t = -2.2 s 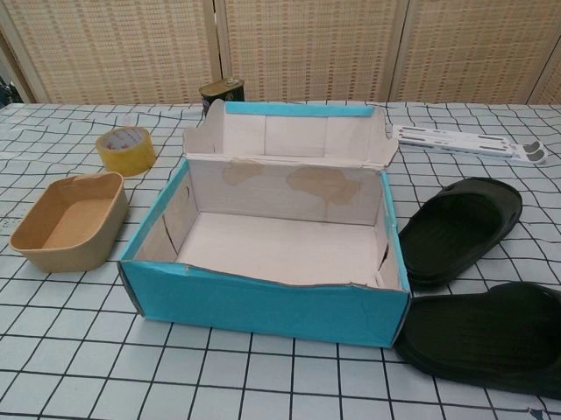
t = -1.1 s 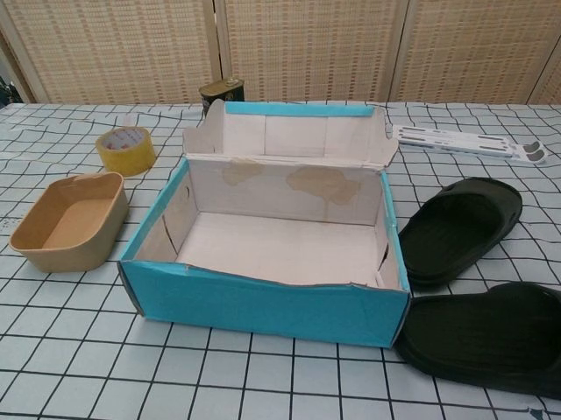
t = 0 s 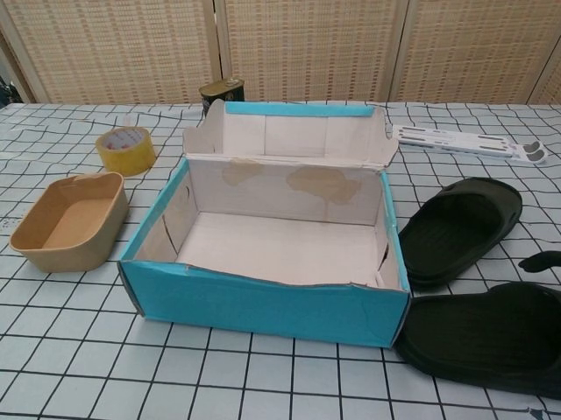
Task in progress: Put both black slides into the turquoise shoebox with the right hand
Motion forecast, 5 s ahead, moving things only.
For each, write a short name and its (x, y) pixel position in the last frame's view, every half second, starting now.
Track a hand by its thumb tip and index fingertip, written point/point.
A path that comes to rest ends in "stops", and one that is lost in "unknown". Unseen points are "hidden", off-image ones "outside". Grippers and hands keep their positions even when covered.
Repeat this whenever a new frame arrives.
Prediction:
black slide sandal: (501, 338) (501, 338) (500, 338) (504, 320) (512, 269) (479, 219) (383, 204) (295, 210) (279, 221) (270, 229) (266, 245)
right robot hand: (559, 359)/(519, 265) (559, 370)/(489, 278) (559, 375)/(474, 285) (559, 360)/(482, 271) (559, 312)/(502, 219) (522, 267)/(466, 166) (420, 255)/(351, 156) (324, 259)/(268, 169) (305, 267)/(255, 181) (293, 273)/(246, 189) (292, 286)/(243, 207)

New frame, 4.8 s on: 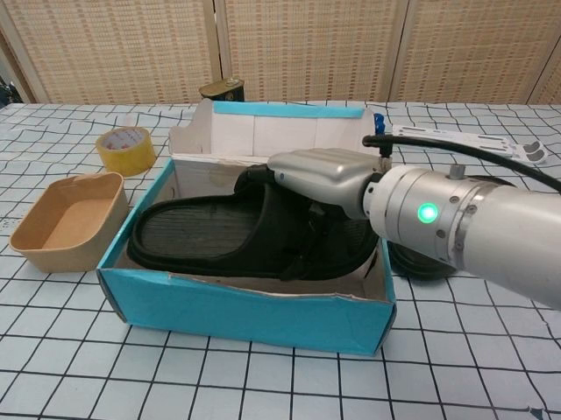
black slide sandal: (258, 234) (278, 262) (286, 255) stops
turquoise shoebox: (257, 236) (278, 241) (282, 238) stops
right robot hand: (280, 277)/(235, 193) (309, 299)/(256, 228) (312, 282)/(255, 195) (366, 243)/(309, 144) (492, 202)/(429, 116) (559, 204)/(495, 131) (555, 208)/(488, 139) (542, 216)/(460, 158) (533, 230)/(454, 175) (517, 231)/(442, 176) (506, 231)/(434, 179)

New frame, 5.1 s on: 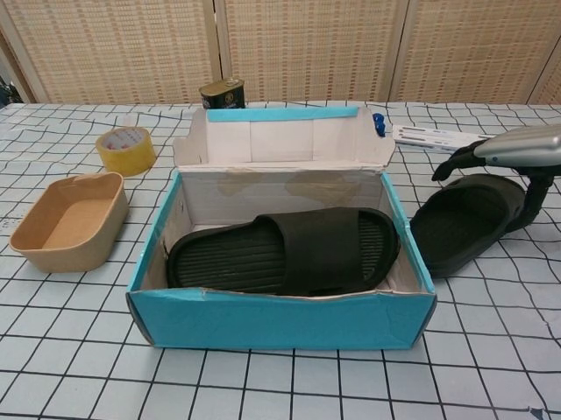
black slide sandal: (286, 254) (285, 254) (283, 254) (283, 254) (283, 254) (283, 254) (283, 254) (279, 263) (280, 281) (298, 295) (324, 305)
black slide sandal: (464, 223) (469, 225) (481, 203) (491, 142) (465, 82) (341, 99) (262, 150) (234, 190) (232, 209) (256, 220) (291, 230)
turquoise shoebox: (281, 238) (281, 238) (280, 238) (280, 238) (280, 238) (280, 238) (279, 238) (274, 242) (272, 248) (287, 254) (310, 258)
right robot hand: (504, 231)/(432, 179) (509, 231)/(449, 191) (523, 211)/(472, 168) (548, 150)/(502, 97) (531, 96)/(492, 28) (390, 125)/(355, 54) (313, 174)/(276, 109) (281, 214)/(246, 158) (280, 239)/(243, 190) (301, 252)/(264, 203) (330, 261)/(295, 210)

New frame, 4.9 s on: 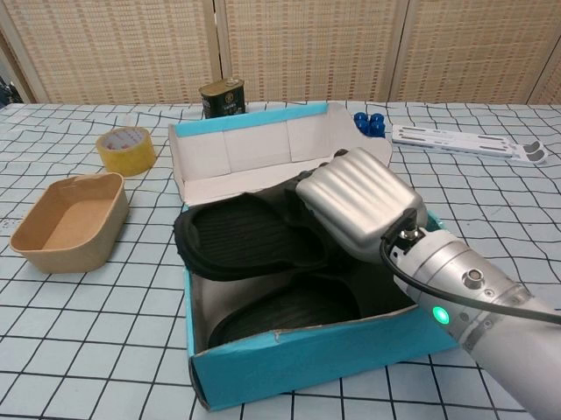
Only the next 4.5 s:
black slide sandal: (320, 305) (342, 305) (314, 295) (316, 297) (316, 297) (315, 299) (327, 301) (337, 296) (345, 292) (345, 292)
black slide sandal: (286, 229) (311, 234) (280, 220) (281, 225) (281, 225) (280, 228) (294, 229) (308, 228) (313, 222) (313, 222)
turquoise shoebox: (307, 258) (324, 256) (300, 250) (301, 251) (301, 251) (300, 252) (312, 252) (326, 249) (331, 244) (331, 244)
right robot hand: (326, 261)/(291, 210) (348, 262)/(311, 210) (337, 238)/(293, 158) (317, 226)/(281, 149) (272, 211)/(283, 204) (245, 240)/(256, 234) (261, 255)/(270, 251) (273, 261)/(282, 255) (288, 192)/(297, 186) outside

